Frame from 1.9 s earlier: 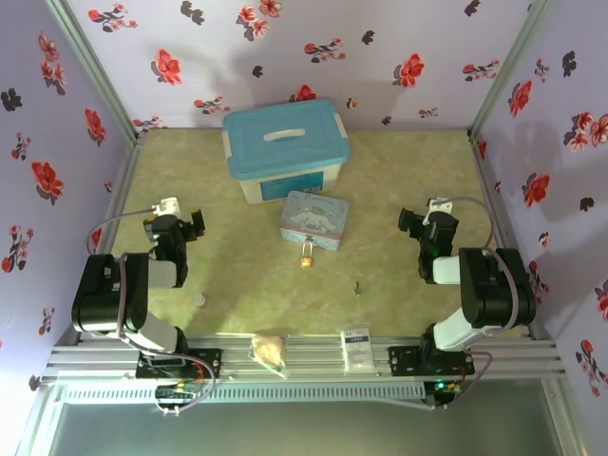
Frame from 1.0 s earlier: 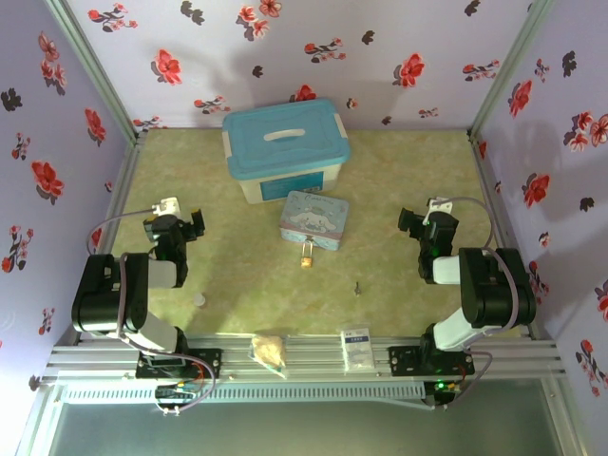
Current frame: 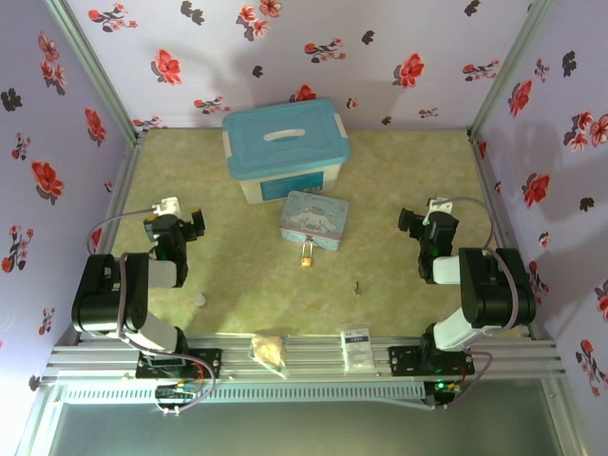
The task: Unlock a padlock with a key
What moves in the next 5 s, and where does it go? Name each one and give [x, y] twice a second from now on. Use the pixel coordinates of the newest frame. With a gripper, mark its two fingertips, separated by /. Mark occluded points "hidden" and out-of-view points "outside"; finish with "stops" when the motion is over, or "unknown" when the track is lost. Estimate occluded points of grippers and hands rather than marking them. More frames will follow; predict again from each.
small metal key: [357, 289] [357, 289] [357, 289] [357, 289] hidden hidden hidden hidden [321, 251] [311, 239] [300, 239]
robot's left gripper: [160, 214]/[193, 207] [147, 195]/[180, 183] [192, 207]/[218, 198] [267, 235]/[295, 239] [277, 236]/[306, 242] [271, 230]/[301, 235] [270, 230]/[300, 234] [269, 226]/[298, 234] [290, 235]/[309, 233] [299, 239]/[307, 221] [304, 233]/[306, 215]
robot's right gripper: [411, 209]/[443, 216] [418, 192]/[452, 201] [396, 209]/[422, 221] [352, 260]/[378, 262] [349, 287]/[367, 285] [351, 290]/[363, 288] [355, 288]/[355, 288] [339, 279]/[340, 279] [327, 256]/[327, 256] [314, 234]/[314, 234] [299, 238]/[300, 238]

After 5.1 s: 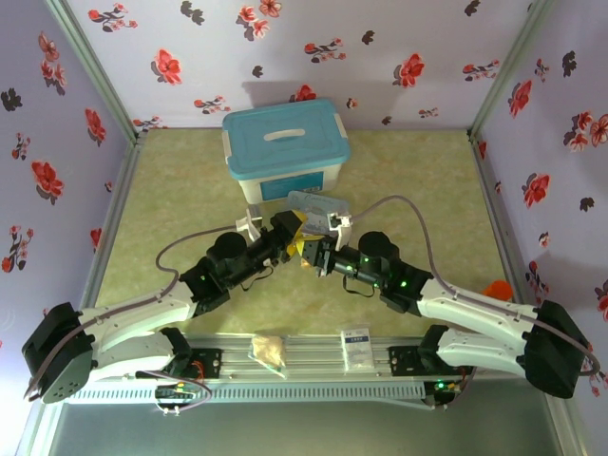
small metal key: [297, 239] [298, 240] [301, 238] [301, 232] [300, 227] [299, 225] [297, 223] [297, 227] [296, 230] [294, 228] [291, 226]
robot's left gripper: [304, 232]/[306, 215] [302, 229]/[304, 224] [301, 228]/[301, 228] [301, 214]/[301, 214] [300, 208]/[300, 208] [300, 208]/[300, 208] [299, 207]/[299, 207] [291, 212]/[299, 212] [295, 213]/[295, 213] [294, 214]/[294, 214] [289, 213]/[289, 213]
robot's right gripper: [298, 239]/[299, 239] [300, 241]/[300, 241] [301, 242]/[307, 239] [307, 237]/[316, 228] [301, 233]/[304, 225] [297, 230]/[299, 225] [296, 226]/[296, 226] [299, 230]/[299, 230] [299, 233]/[299, 233] [297, 233]/[300, 227] [296, 231]/[298, 225]

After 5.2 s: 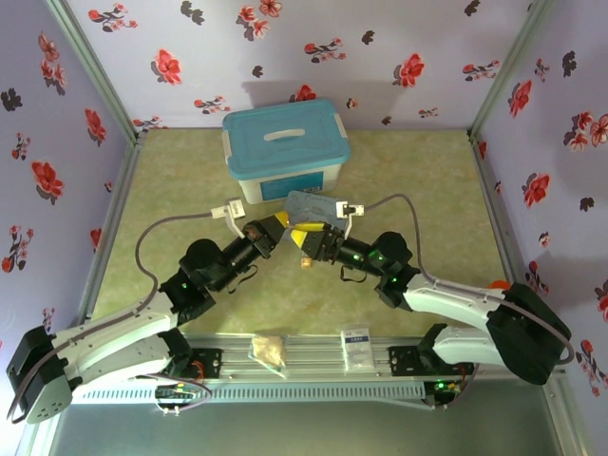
small metal key: [290, 225] [286, 225] [283, 224] [286, 225] [298, 228] hidden hidden hidden [343, 257] [345, 264] [336, 266]
robot's left gripper: [286, 212]/[286, 212] [283, 211]/[283, 211] [280, 211]/[280, 211] [272, 213]/[280, 212] [264, 216]/[289, 215] [294, 245]/[312, 248] [298, 252]/[314, 254] [307, 255]/[317, 256] [312, 257]/[321, 258] [315, 255]/[325, 255] [317, 257]/[321, 257]
robot's right gripper: [293, 231]/[296, 225] [290, 229]/[291, 225] [286, 226]/[286, 225] [289, 226]/[290, 226] [317, 237]/[318, 237] [341, 250]/[342, 250] [344, 254]/[344, 254] [344, 255]/[344, 255] [346, 265]/[347, 265] [349, 265]/[349, 265] [337, 269]/[338, 269]

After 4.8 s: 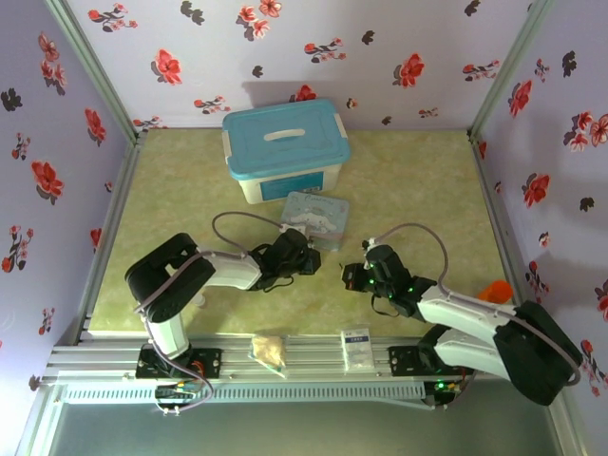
small metal key: [342, 267] [330, 268] [324, 272] [322, 268] [323, 268] [324, 266] [323, 263] [324, 260] [324, 256] [324, 254] [326, 251]
brass padlock: [310, 254] [313, 253] [315, 253] [317, 253] [317, 253] [317, 251] [317, 249] [317, 246] [318, 242] stops
robot's left gripper: [317, 256]/[322, 256] [320, 256]/[323, 255] [320, 254]/[323, 253] [323, 251]/[325, 250] [322, 253]/[324, 252] [322, 253]/[324, 252] [322, 249]/[324, 248] [323, 246]/[325, 245] [323, 242]/[325, 241] stops
robot's right gripper: [344, 270]/[344, 270] [336, 269]/[336, 269] [326, 273]/[326, 274] [324, 268]/[324, 268] [326, 270]/[326, 270] [325, 270]/[325, 270] [325, 266]/[325, 266] [326, 262]/[326, 262] [327, 257]/[327, 257] [326, 255]/[326, 256] [328, 250]/[328, 250]

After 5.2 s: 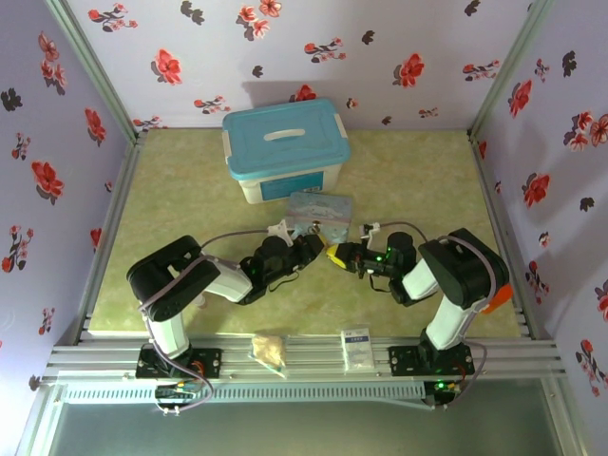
small metal key: [327, 249] [329, 245] [337, 252] [345, 259] hidden hidden hidden [335, 265] [332, 271] [324, 278] [313, 277]
brass padlock: [321, 237] [323, 235] [331, 241] [338, 248] [336, 250] [334, 251] [332, 252] [332, 253] [328, 258] [320, 264] [311, 260]
light blue cartoon tin box: [320, 217] [321, 216] [326, 220] [332, 225] [332, 225] [333, 225] [332, 225] [332, 225] [330, 227] [326, 230] [323, 229]
robot's left gripper: [327, 240]/[328, 239] [328, 236]/[329, 235] [338, 239]/[339, 238] [343, 251]/[344, 250] [341, 254]/[343, 253] [341, 254]/[342, 252] [340, 253]/[342, 252] [338, 254]/[340, 253] [333, 259]/[335, 258] [323, 264]/[325, 263] [310, 262]/[313, 262]
robot's right gripper: [329, 250]/[329, 250] [330, 244]/[330, 245] [340, 246]/[341, 249] [346, 255]/[352, 259] [340, 270]/[351, 268] [334, 269]/[345, 264] [339, 264]/[341, 263] [334, 266]/[335, 266] [336, 264]/[346, 261] [357, 255]/[373, 255] [356, 249]/[372, 249]

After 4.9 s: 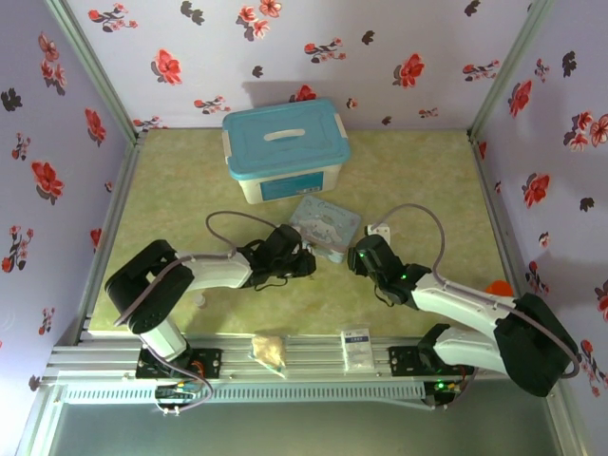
robot's left gripper: [314, 262]/[316, 261] [298, 259]/[301, 259] [295, 260]/[300, 262] [294, 263]/[302, 266] [297, 269]/[302, 271] [294, 268]/[300, 271] [296, 270]/[308, 276] [271, 236]/[297, 239] [264, 239]/[286, 238] [258, 245]/[278, 242] [258, 244]/[278, 241]
robot's right gripper: [355, 249]/[372, 250] [358, 251]/[374, 251] [359, 250]/[375, 251] [361, 254]/[377, 255] [361, 256]/[377, 256] [361, 256]/[377, 257] [361, 257]/[377, 258] [340, 263]/[363, 262] [300, 269]/[322, 266] [291, 268]/[309, 265] [301, 271]/[311, 270]

